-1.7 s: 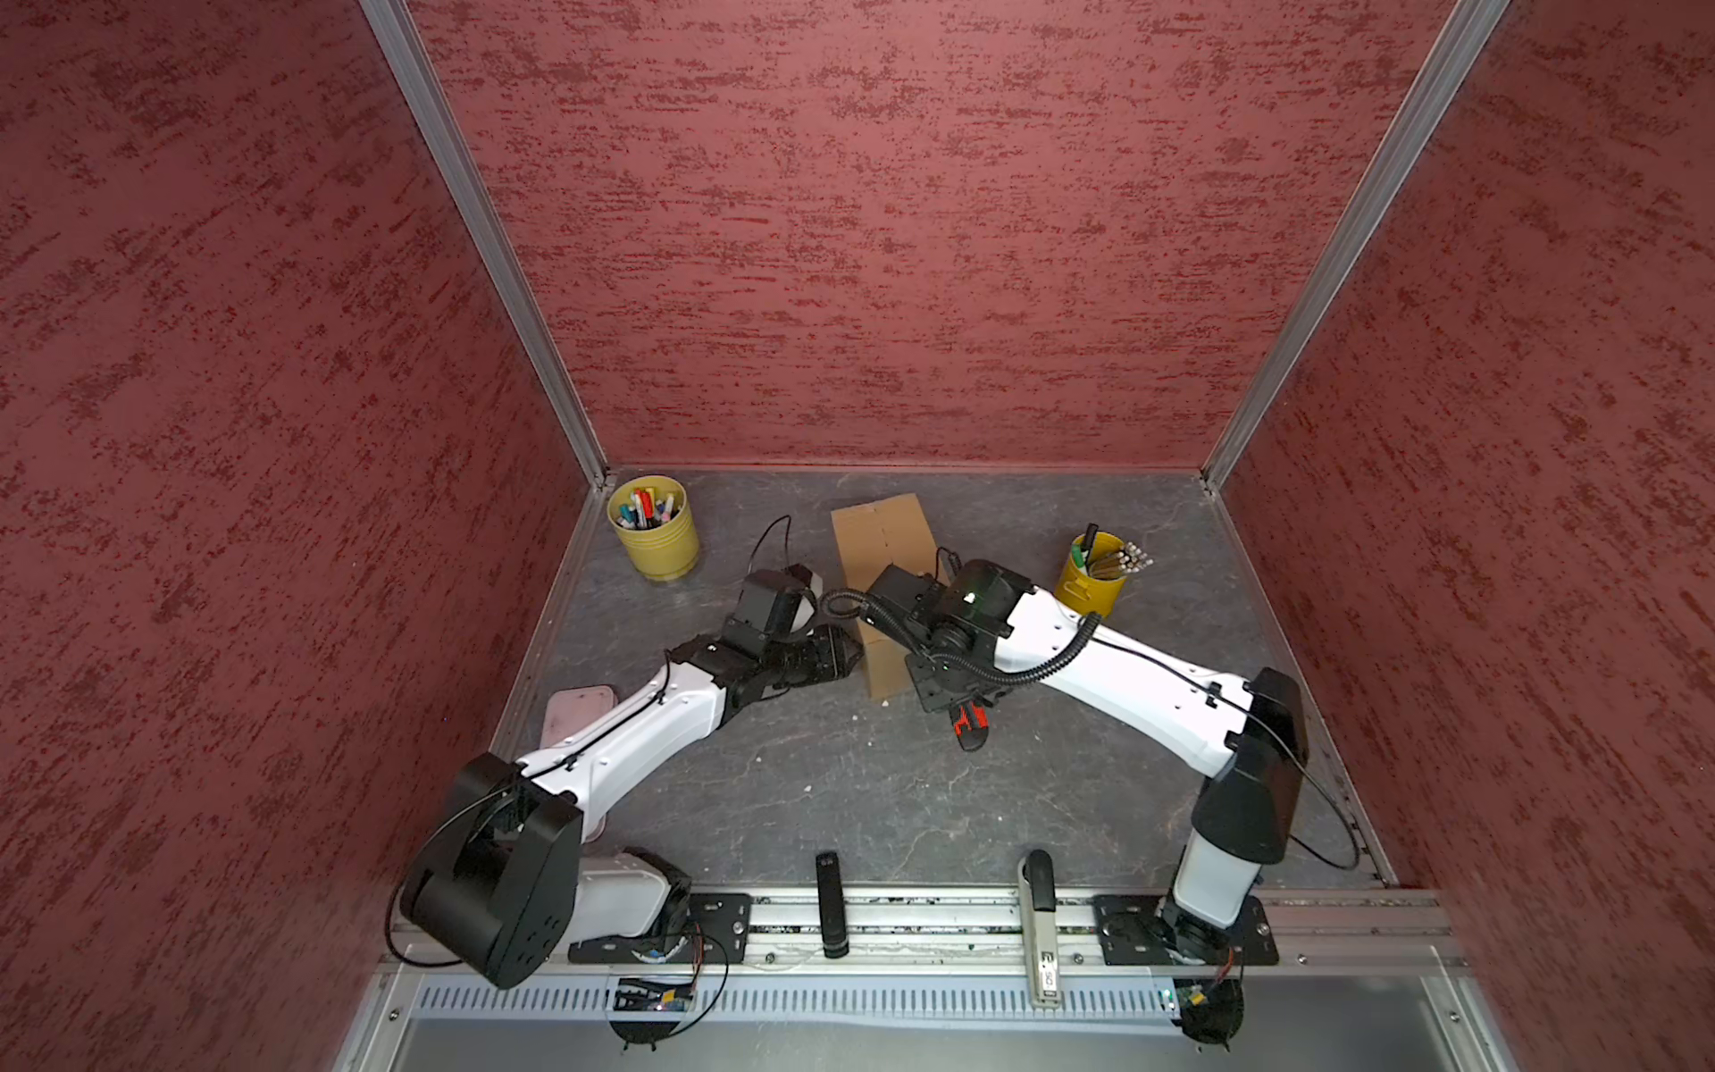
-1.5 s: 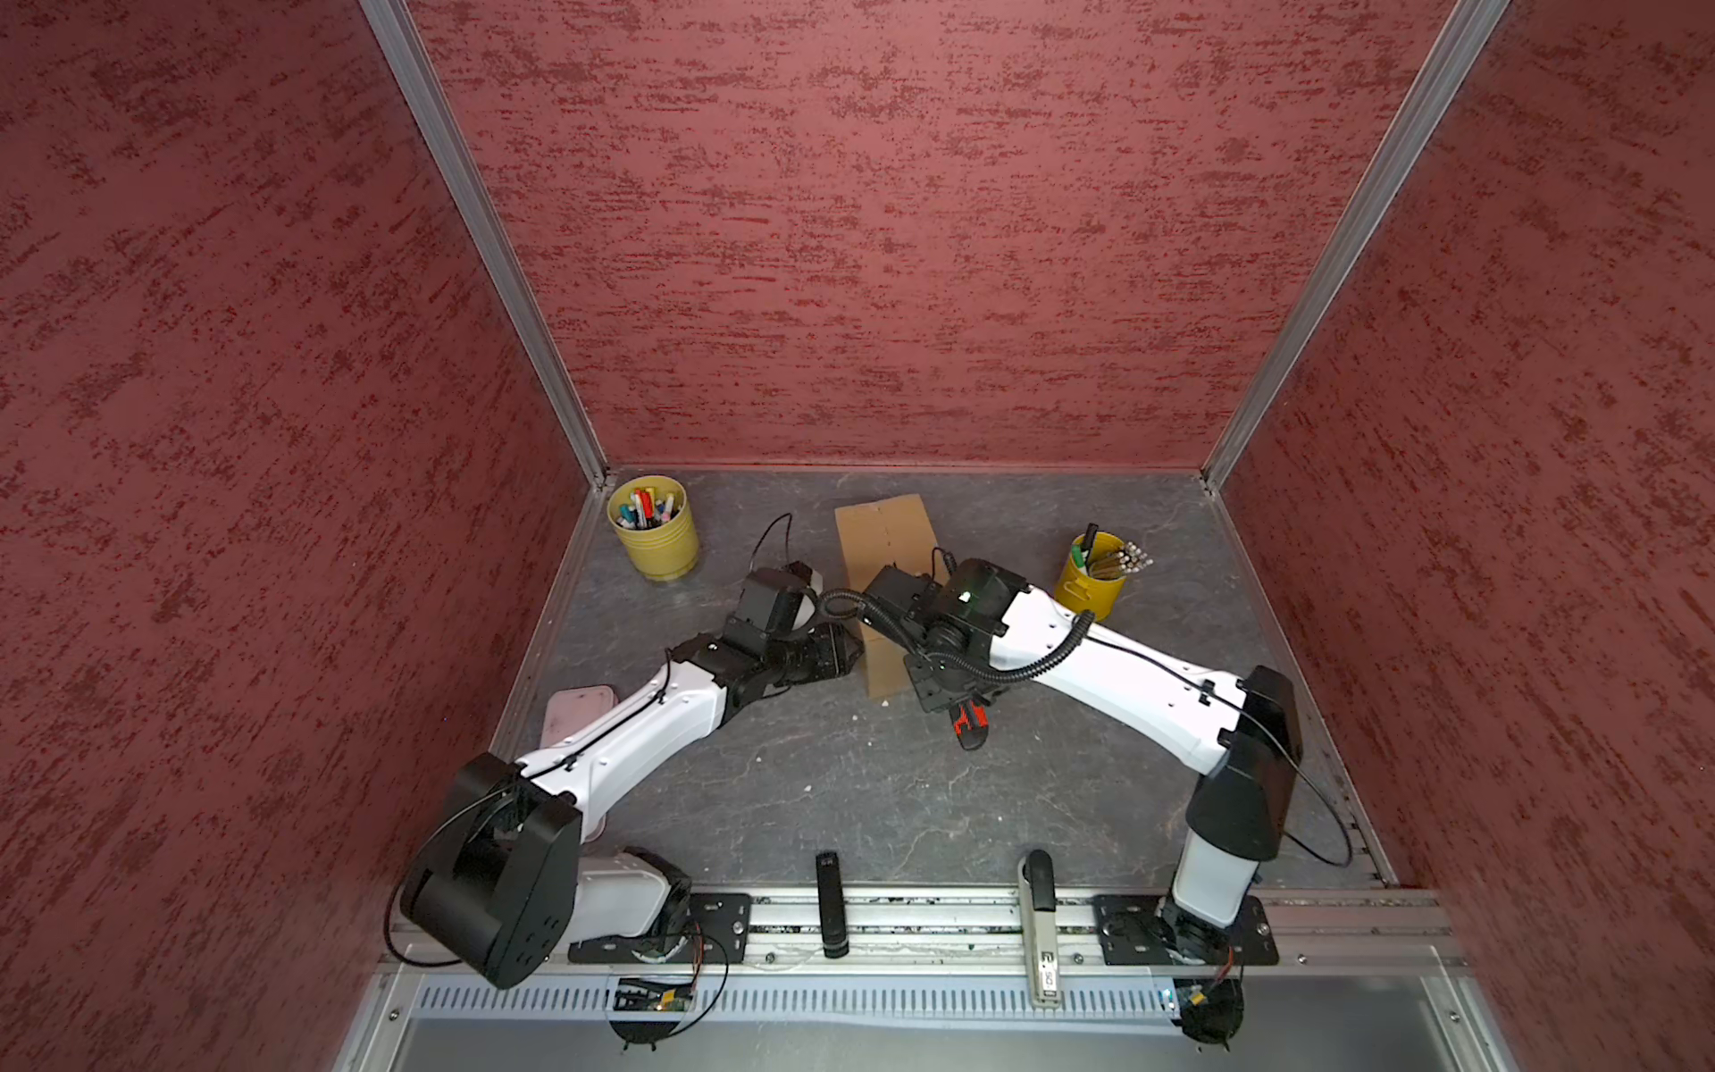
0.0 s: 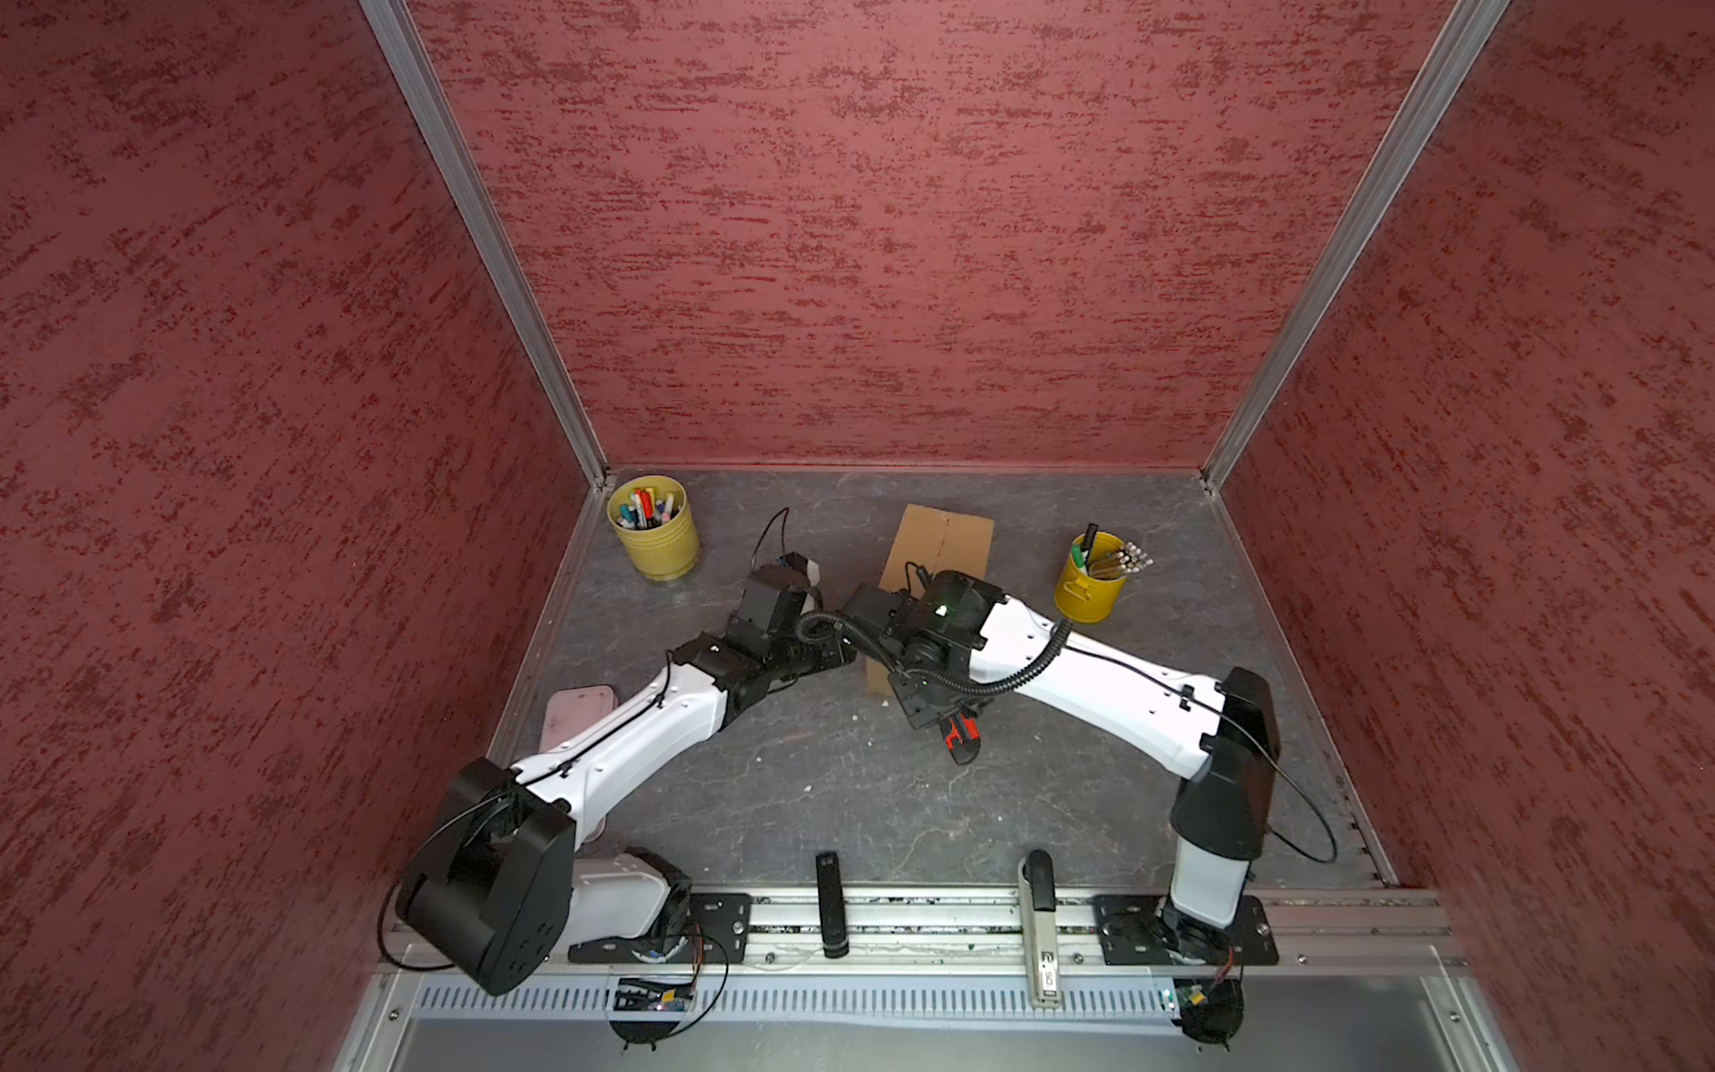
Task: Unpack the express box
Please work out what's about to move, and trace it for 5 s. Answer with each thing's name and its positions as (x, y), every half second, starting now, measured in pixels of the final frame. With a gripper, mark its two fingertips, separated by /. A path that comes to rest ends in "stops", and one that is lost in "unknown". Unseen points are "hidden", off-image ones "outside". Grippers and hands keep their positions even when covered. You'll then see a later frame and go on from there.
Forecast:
red and black utility knife: (941, 699) (947, 711) (953, 722) (993, 715) (1042, 710) (1053, 719) (1051, 714) stops
robot's left gripper: (841, 640)/(865, 634) (845, 633)/(870, 625) (846, 618)/(870, 610) (804, 618)/(831, 608) (815, 636)/(844, 626) (823, 629)/(853, 619) (824, 634)/(854, 624) (824, 639)/(854, 627) (826, 649)/(856, 637) (844, 692)/(878, 683) (862, 703)/(896, 696)
robot's right gripper: (931, 706)/(954, 693) (923, 714)/(946, 699) (916, 725)/(939, 710) (971, 713)/(997, 701) (1037, 701)/(1063, 699) (1045, 718)/(1069, 719) (1043, 722)/(1066, 725) (1038, 708)/(1063, 711) (1038, 680)/(1071, 683) (1029, 570)/(1070, 569) (1018, 507)/(1058, 507)

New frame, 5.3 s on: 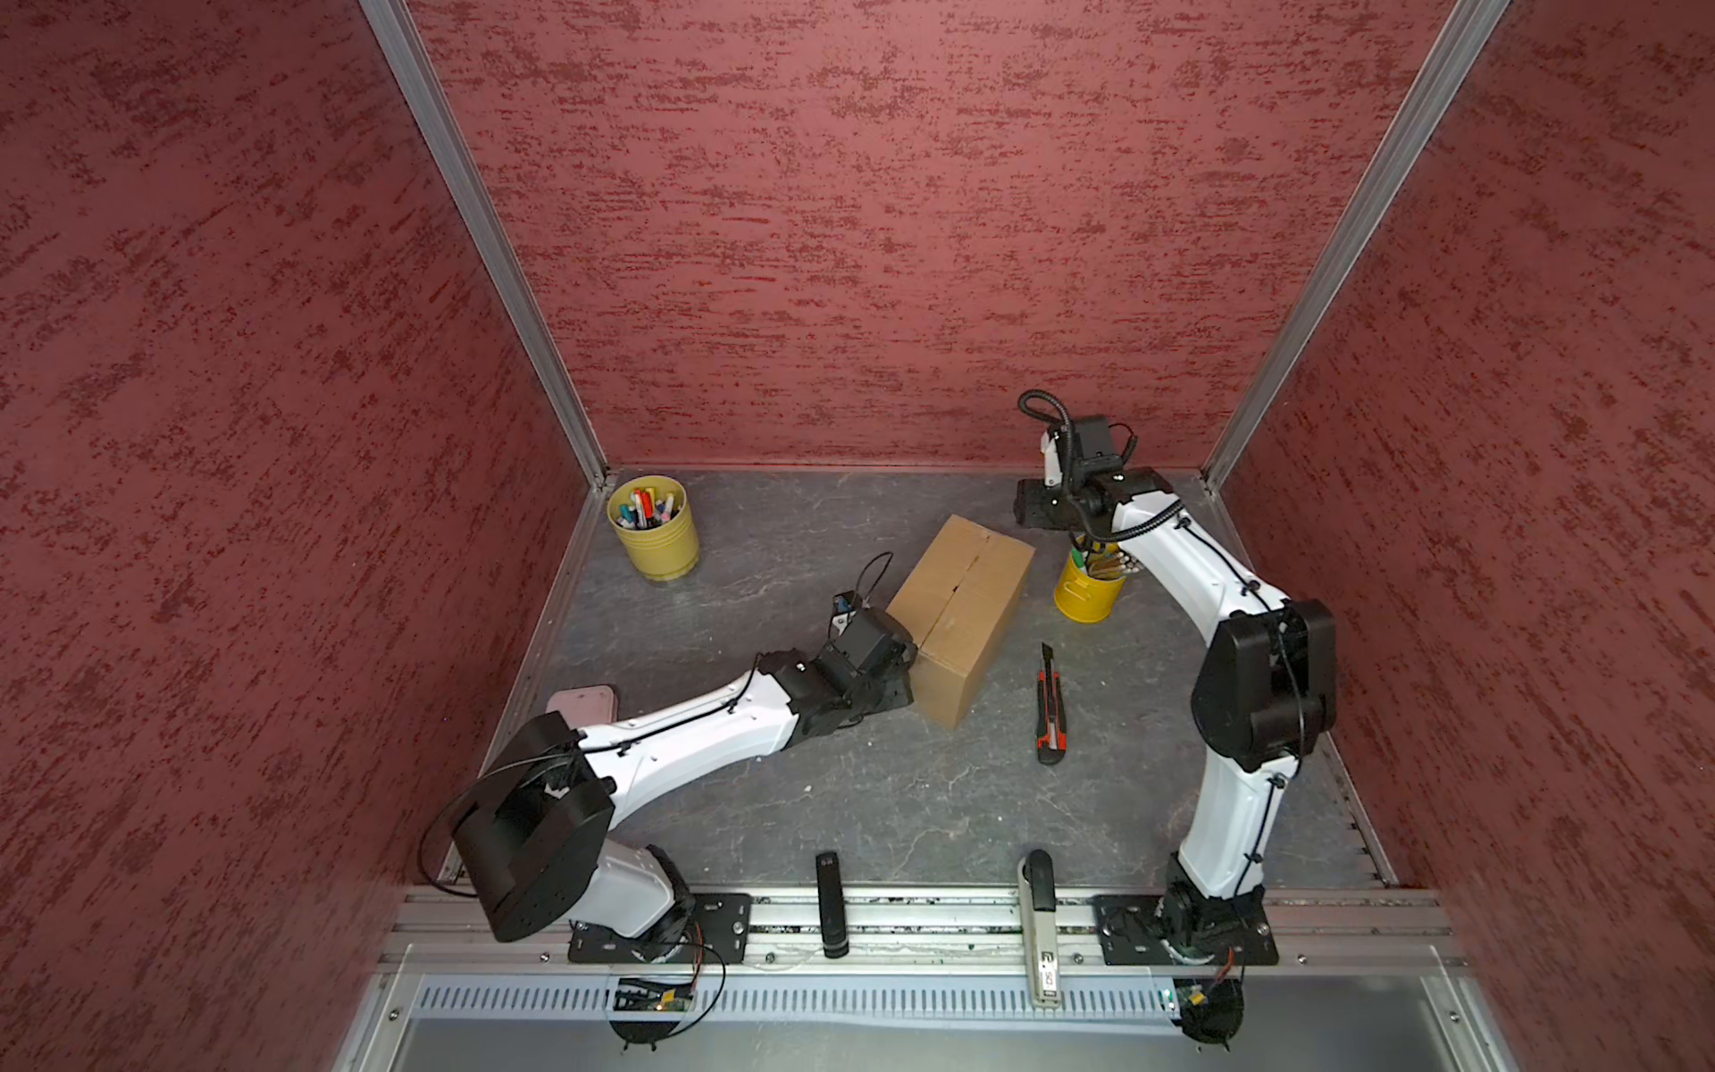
brown cardboard box: (957, 619) (967, 609) (956, 615) (942, 623) (935, 627) (936, 627) (938, 626) (937, 625) (927, 638) stops
robot's left gripper: (873, 684)/(907, 676) (878, 665)/(910, 656) (832, 653)/(863, 641) (805, 611)/(834, 596) (801, 550)/(829, 536) (837, 624)/(872, 615) (850, 674)/(885, 666) (844, 648)/(876, 637) (838, 640)/(869, 628) (835, 650)/(867, 639) (815, 645)/(848, 632)
robot's right gripper: (1016, 506)/(1053, 508) (1003, 518)/(1035, 520) (988, 559)/(1018, 560) (985, 629)/(1018, 632) (988, 621)/(1029, 624) (978, 536)/(1019, 534) (975, 550)/(1010, 547) (973, 574)/(1008, 573) (976, 594)/(1014, 595) (1023, 628)/(1065, 634) (1035, 710)/(1078, 718)

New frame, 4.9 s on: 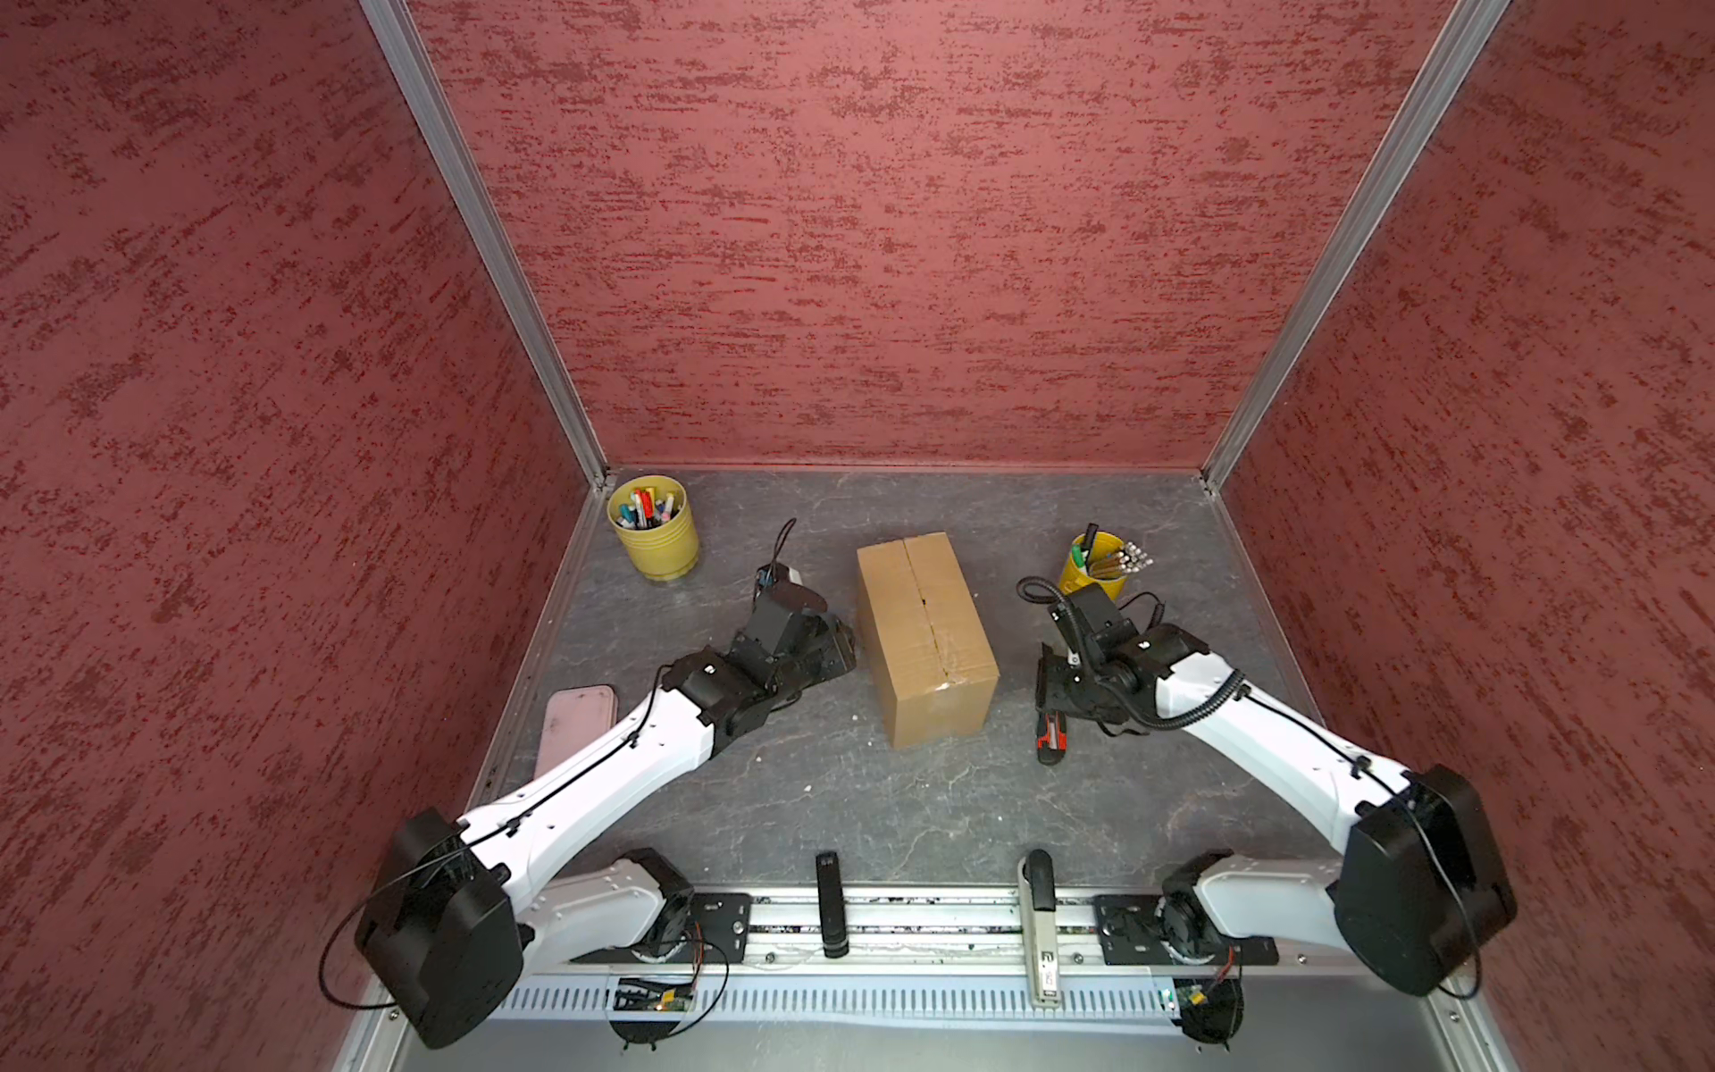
red and black utility knife: (1050, 702) (1050, 702) (1048, 702) (1053, 678) (1059, 615) (1045, 589) stops
robot's left gripper: (819, 648)/(852, 635) (810, 644)/(844, 631) (806, 646)/(841, 633) (815, 615)/(861, 598) (895, 587)/(944, 573) (989, 584)/(1034, 575) (1019, 576)/(1047, 569) (1036, 564)/(1044, 561) stops
robot's right gripper: (1037, 695)/(1080, 702) (1025, 718)/(1066, 724) (1038, 730)/(1061, 733) (1045, 707)/(1070, 709) (1057, 650)/(1083, 650) (1040, 624)/(1066, 623) (1028, 623)/(1053, 621) (1019, 619)/(1044, 618) (1014, 610)/(1043, 610) stops

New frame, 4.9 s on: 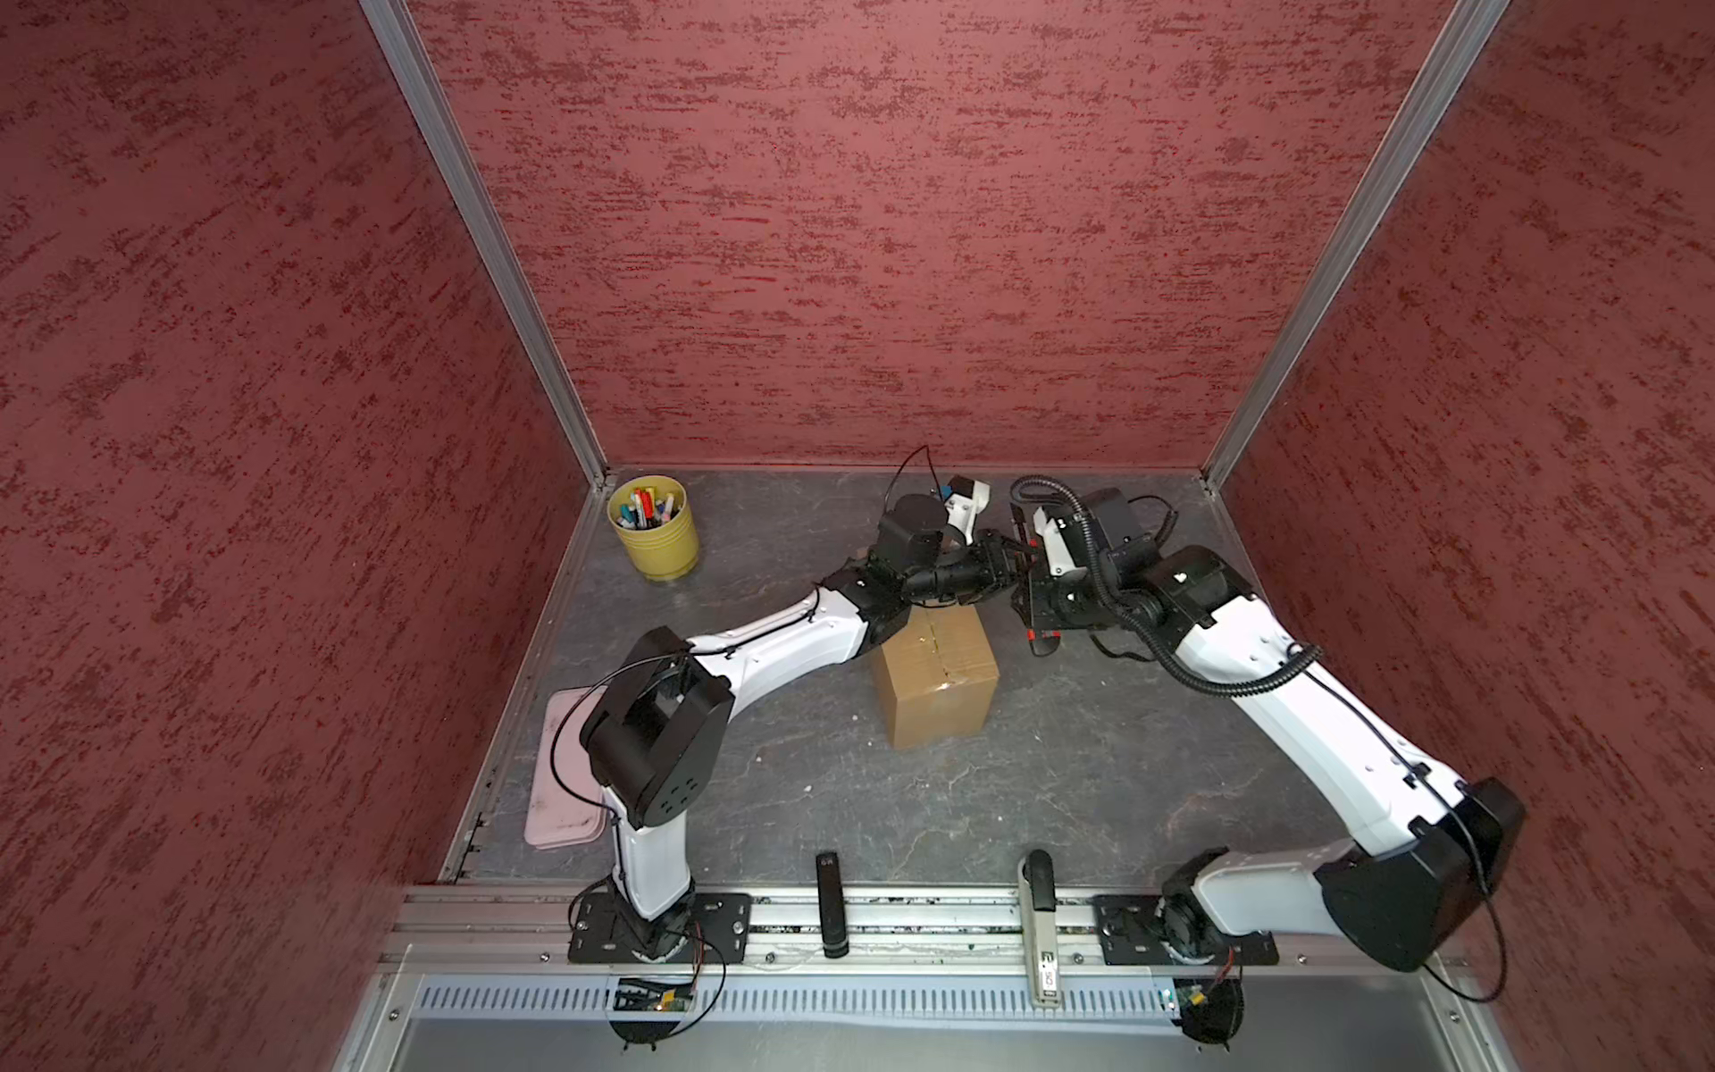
red and black utility knife: (1032, 582) (1037, 600) (1069, 716) (1062, 766) (1044, 782) (1032, 780) stops
robot's left gripper: (1043, 562)/(1047, 559) (1026, 573)/(1048, 562) (930, 590)/(971, 579) (838, 642)/(900, 629) (843, 641)/(905, 631) (855, 645)/(917, 636) (858, 651)/(919, 644) stops
robot's right gripper: (1013, 601)/(1039, 600) (1018, 622)/(1045, 620) (1050, 731)/(1079, 727) (1048, 780)/(1076, 774) (1022, 798)/(1051, 791) (1008, 795)/(1036, 788) stops

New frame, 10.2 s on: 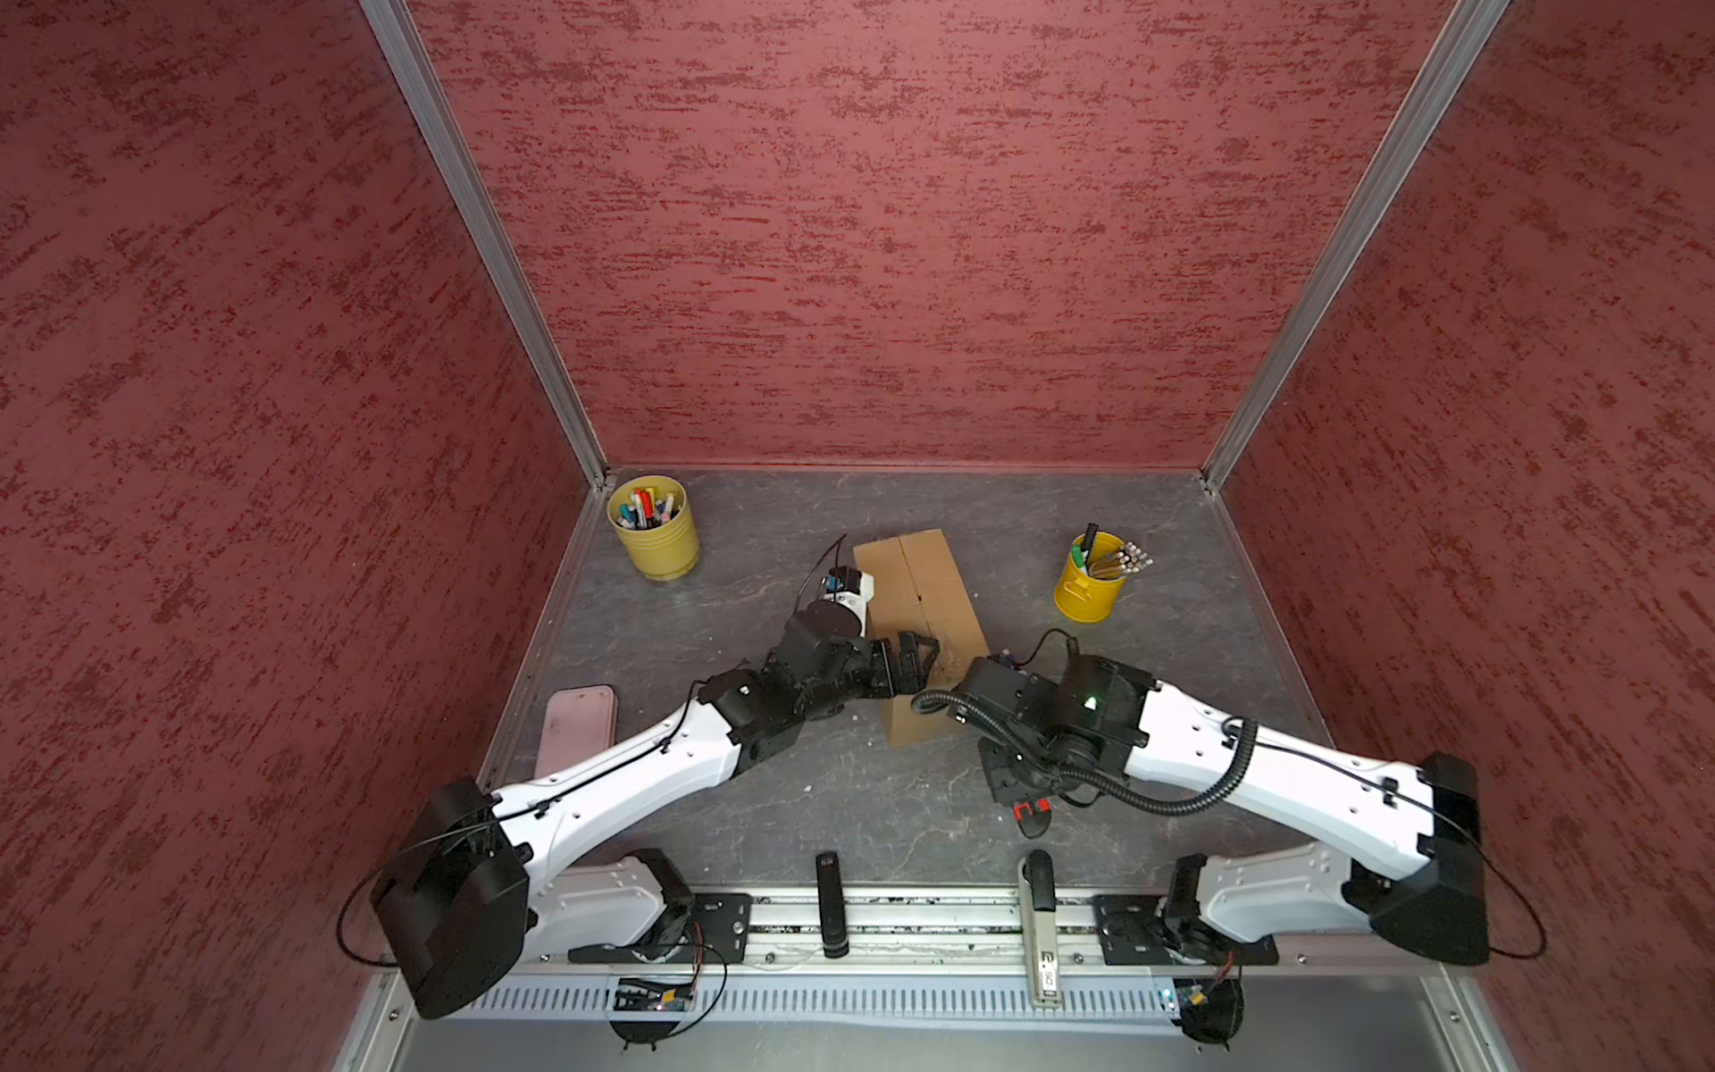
brown cardboard box: (922, 632) (919, 627) (921, 619) (922, 616) (924, 612) (925, 613) (925, 614) (932, 611) (935, 609) (940, 601) (938, 594)
red and black utility knife: (1016, 766) (1008, 753) (1001, 745) (1000, 742) (996, 740) (994, 740) (997, 740) (997, 737) (997, 729) (998, 721) (991, 713)
robot's left gripper: (878, 649)/(936, 646) (879, 649)/(937, 646) (883, 653)/(940, 650) (883, 653)/(940, 649) (884, 655)/(941, 651) (880, 653)/(937, 648) (848, 589)/(901, 578) (883, 612)/(915, 608) (887, 629)/(920, 625) stops
robot's right gripper: (998, 782)/(1027, 774) (990, 769)/(1019, 761) (984, 758)/(1012, 751) (983, 758)/(1011, 750) (978, 757)/(1006, 749) (979, 756)/(1007, 748) (980, 753)/(1008, 745) (981, 752)/(1010, 745) (980, 746)/(1009, 738) (986, 735)/(1015, 728) (980, 727)/(1008, 721)

